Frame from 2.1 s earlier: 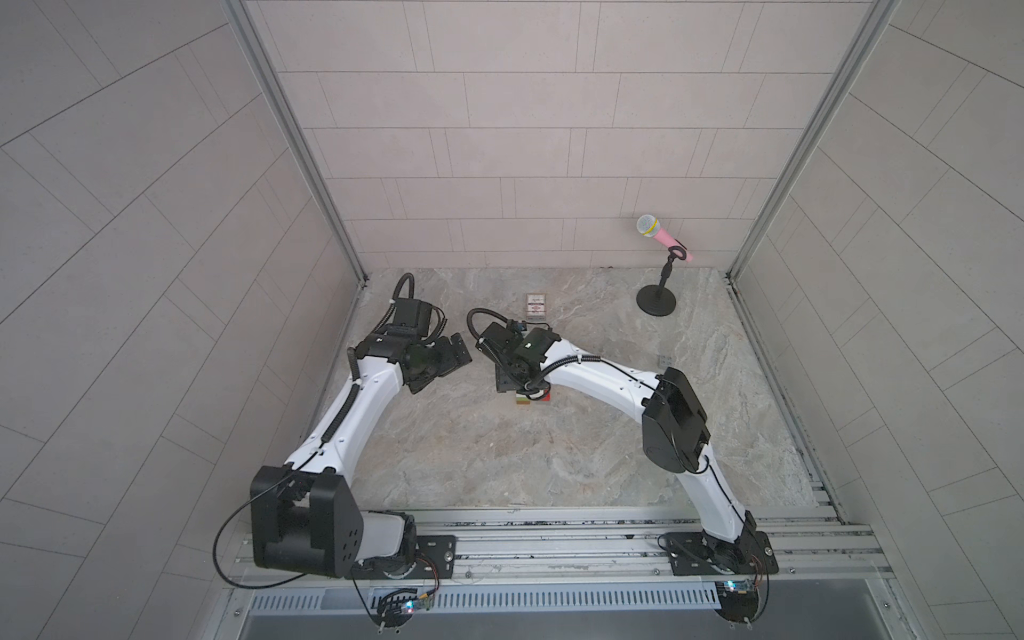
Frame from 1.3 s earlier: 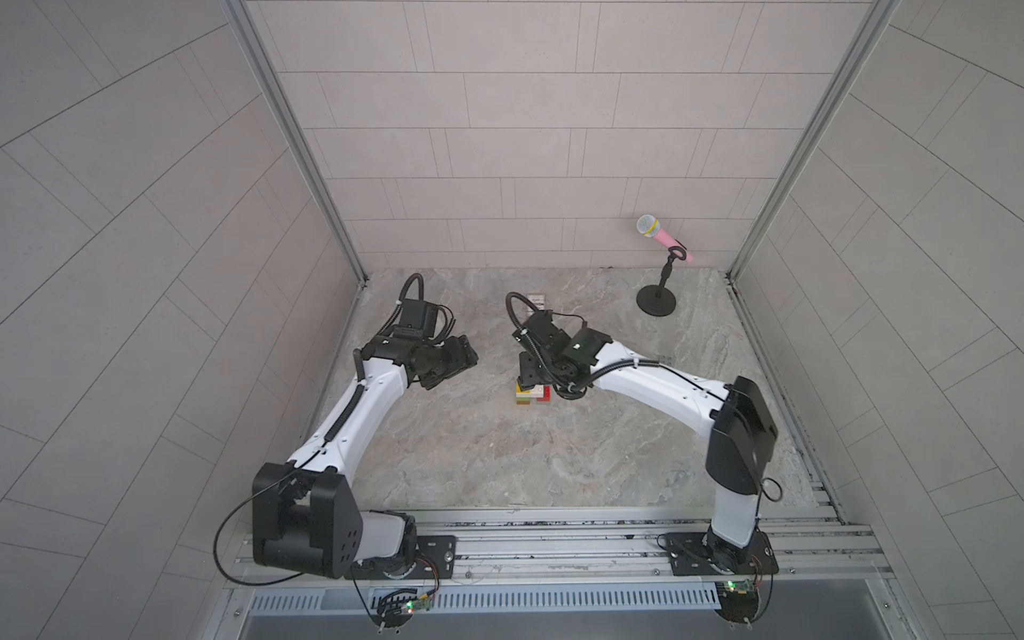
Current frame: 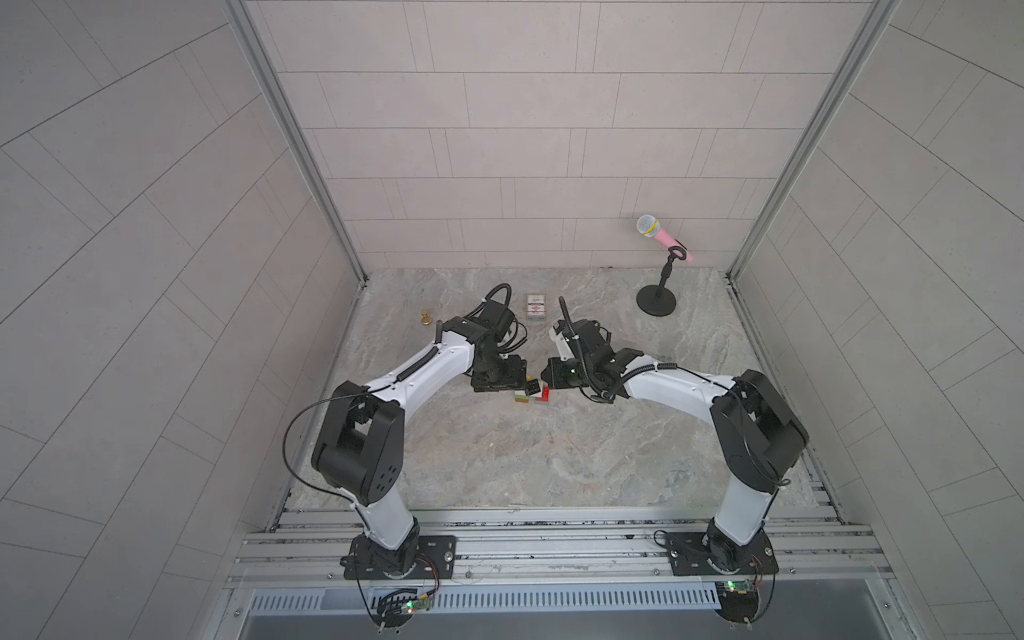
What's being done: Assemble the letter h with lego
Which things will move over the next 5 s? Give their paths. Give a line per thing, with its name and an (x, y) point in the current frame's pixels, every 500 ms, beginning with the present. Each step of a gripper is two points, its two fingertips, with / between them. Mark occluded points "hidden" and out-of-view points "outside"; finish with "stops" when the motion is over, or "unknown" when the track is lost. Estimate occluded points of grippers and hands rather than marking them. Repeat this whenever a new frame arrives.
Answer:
black lego brick: (533, 387) (543, 495) (552, 519) (554, 520) (554, 520) hidden hidden hidden hidden (540, 394) (526, 379)
left gripper: (523, 387)/(520, 360) (519, 383)/(516, 356) (520, 381)/(516, 355) (515, 380)/(512, 353) (501, 373)/(496, 342) (501, 371)/(494, 342) (501, 370)/(494, 342) (501, 370)/(494, 341) (495, 367)/(487, 338) (492, 362)/(480, 335) (497, 358)/(482, 335)
right gripper: (541, 374)/(549, 387) (543, 378)/(553, 391) (557, 398)/(573, 418) (569, 431)/(584, 451) (544, 498)/(554, 522) (520, 510)/(539, 539) (515, 510)/(538, 539) (513, 506)/(536, 537) (529, 444)/(548, 456) (533, 395)/(545, 390) (519, 382)/(527, 372)

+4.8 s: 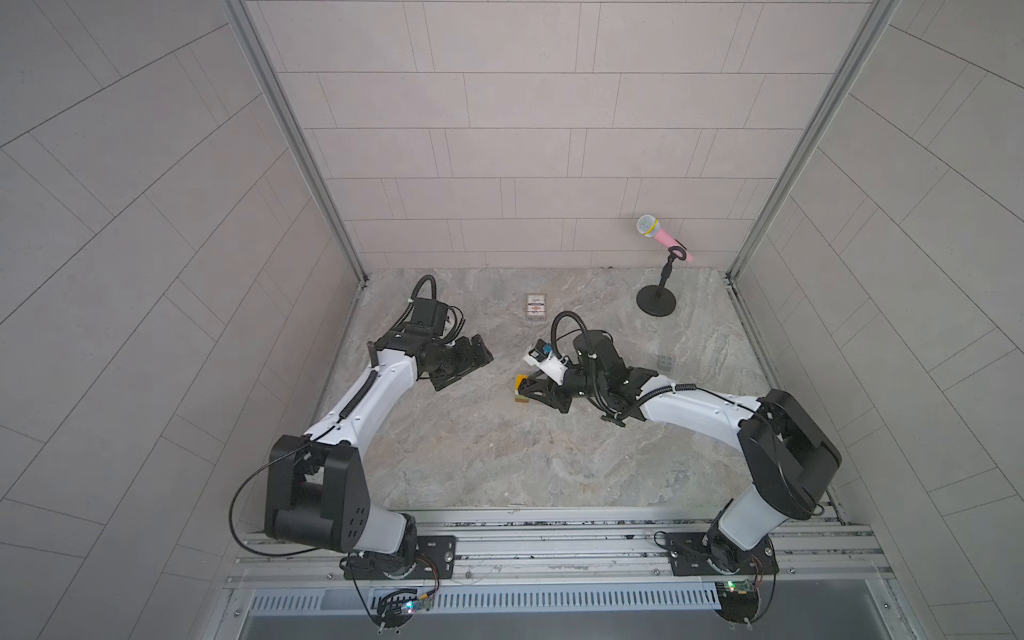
left gripper: (493, 358)/(478, 334) (504, 358)/(487, 336) (516, 359)/(495, 338) (522, 367)/(502, 353) (518, 370)/(502, 386) stops
right gripper: (520, 389)/(528, 379) (518, 376)/(526, 366) (516, 379)/(524, 368) (515, 383)/(523, 372) (514, 381)/(522, 370) (514, 382)/(522, 371) (515, 382)/(523, 371) (515, 382)/(523, 371) (516, 383)/(524, 372) (520, 375)/(530, 364) (528, 354)/(542, 341)

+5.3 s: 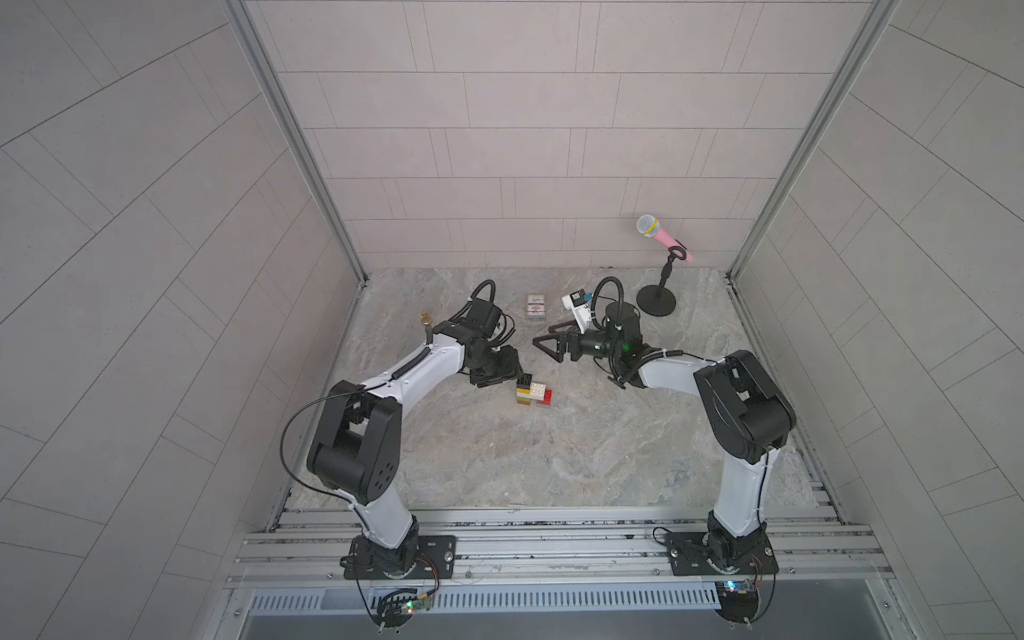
left gripper: (523, 373)/(506, 381) (524, 373)/(509, 381) (529, 377)/(519, 366) (533, 381)/(525, 358) (534, 374)/(522, 350) (528, 370)/(514, 347) (521, 368)/(507, 344) (508, 368)/(496, 344) (499, 367)/(487, 343) stops
right gripper: (533, 341)/(549, 328) (555, 337)/(567, 333) (619, 341)/(629, 330) (650, 354)/(662, 357) (650, 362)/(669, 366) (651, 362)/(670, 366) (635, 366)/(653, 373) (595, 371)/(612, 378) (552, 382)/(568, 387) (522, 388)/(538, 393) (518, 389)/(536, 395)

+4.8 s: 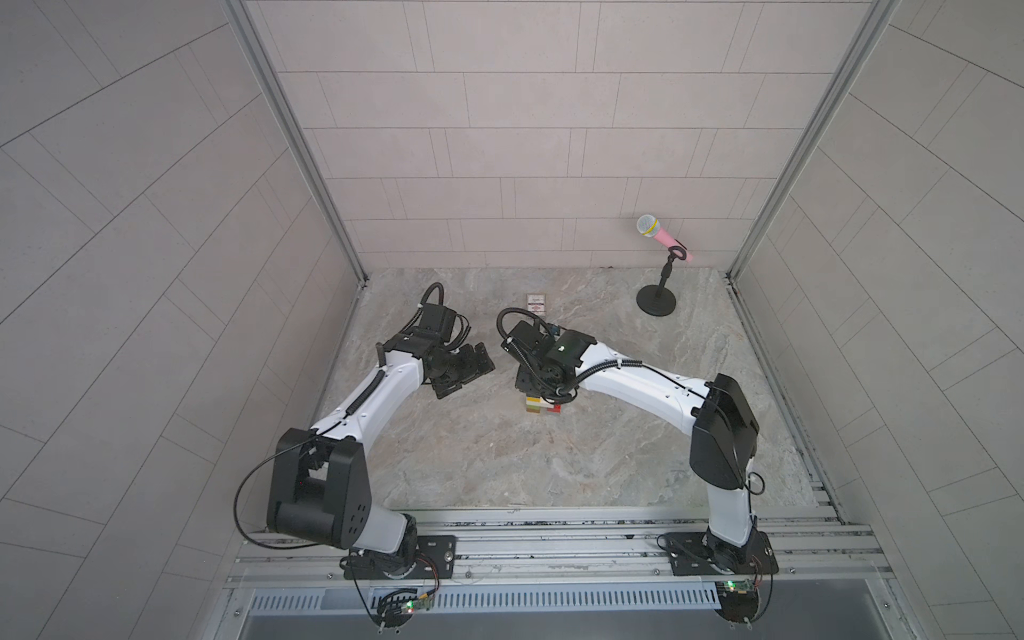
left gripper: (494, 366)/(482, 342) (494, 366)/(482, 342) (494, 366)/(482, 342) (494, 366)/(482, 342) (494, 366)/(482, 342) (494, 366)/(482, 342) (494, 366)/(482, 342) (496, 364)/(482, 340) (506, 365)/(490, 355) (518, 368)/(500, 374) (525, 370)/(506, 386)
right gripper: (518, 389)/(536, 395) (517, 389)/(536, 395) (514, 386)/(534, 394) (512, 384)/(533, 392) (510, 385)/(532, 390) (508, 390)/(532, 390) (502, 395)/(533, 392) (506, 395)/(532, 389) (515, 383)/(534, 377) (525, 368)/(538, 362) (530, 362)/(540, 356)

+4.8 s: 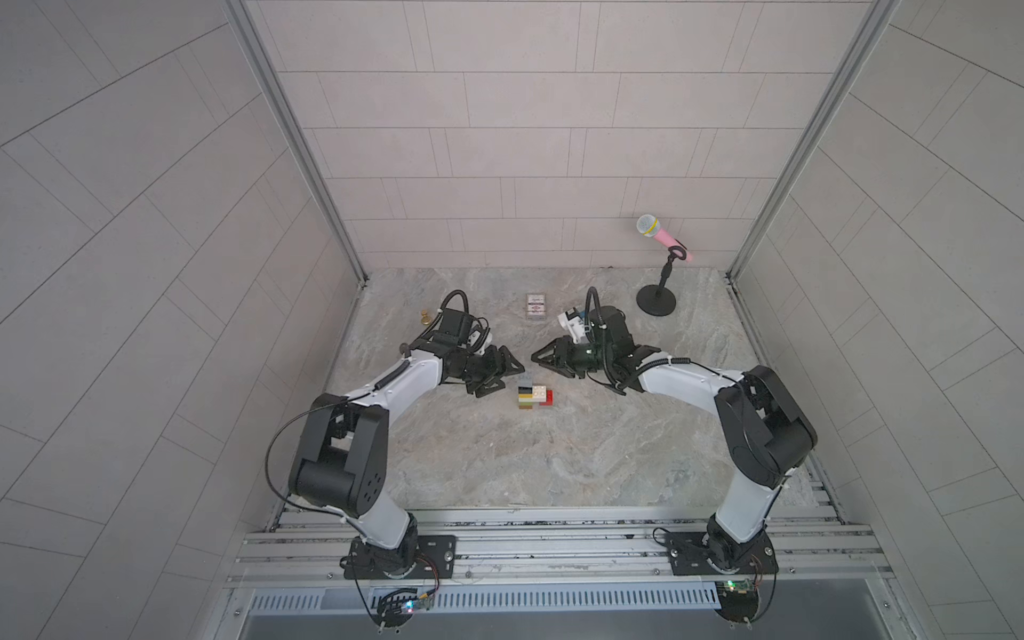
left gripper: (525, 370)/(506, 386) (524, 370)/(508, 386) (523, 372)/(509, 386) (523, 374)/(511, 387) (523, 372)/(509, 385) (509, 367)/(498, 357) (505, 371)/(504, 346) (514, 376)/(520, 354) stops
right gripper: (531, 358)/(541, 354) (529, 366)/(539, 359) (528, 371)/(538, 364) (530, 375)/(539, 368) (531, 374)/(540, 366) (534, 365)/(544, 369) (561, 360)/(572, 373) (580, 368)/(593, 381) (581, 373)/(594, 386) stops

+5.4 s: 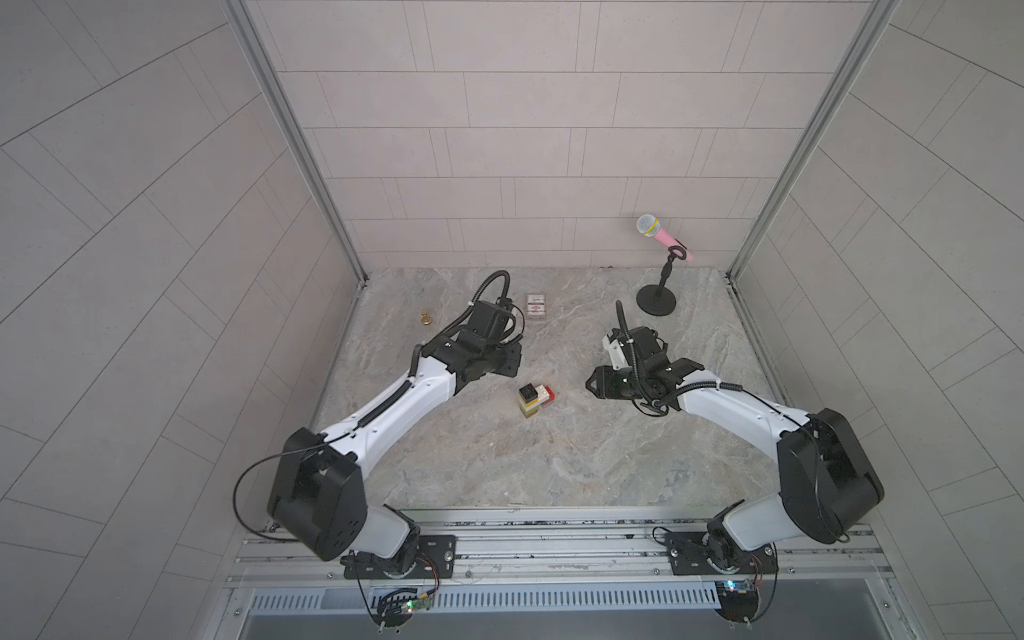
left gripper: (514, 376)/(520, 350) (517, 388)/(517, 369) (521, 399)/(514, 387) (528, 398)/(517, 385) (531, 397)/(520, 384) (530, 391)/(519, 379) (533, 390)/(521, 377) (533, 392)/(521, 379) (530, 395)/(519, 382) stops
right gripper: (586, 382)/(597, 395) (578, 382)/(590, 397) (570, 382)/(584, 398) (562, 386)/(576, 402) (557, 388)/(571, 404) (554, 391)/(567, 405) (550, 392)/(564, 405) (546, 391)/(561, 404) (543, 389)/(557, 402) (535, 387)/(551, 399) (525, 384)/(539, 392)

